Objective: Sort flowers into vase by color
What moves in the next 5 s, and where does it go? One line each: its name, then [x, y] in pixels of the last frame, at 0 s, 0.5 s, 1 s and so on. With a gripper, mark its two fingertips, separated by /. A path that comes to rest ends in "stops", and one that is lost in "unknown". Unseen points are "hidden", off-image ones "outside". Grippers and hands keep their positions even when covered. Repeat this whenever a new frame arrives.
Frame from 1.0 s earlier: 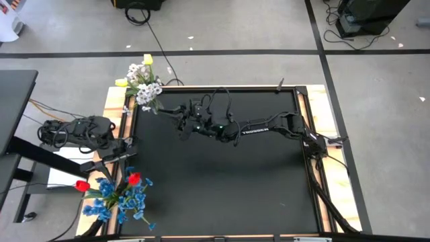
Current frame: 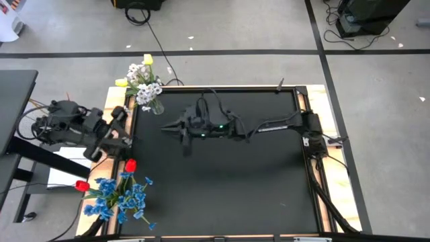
left gripper: [130, 147]/[130, 145] [158, 131]/[158, 130] [151, 131]/[151, 129] [153, 133]/[153, 131] [158, 136]/[158, 134] [161, 138]/[161, 136] [162, 136]/[162, 135] [165, 135]/[165, 134] [166, 136]/[166, 135] stops
right gripper: [161, 129]/[161, 127] [196, 134]/[196, 132] [225, 126]/[225, 124] [242, 126]/[242, 125] [252, 129]/[252, 128] [263, 127]/[263, 126] [268, 126]/[268, 124] [267, 129]/[267, 128] [269, 129]/[269, 128] [271, 130]/[271, 129] [269, 133]/[269, 132]

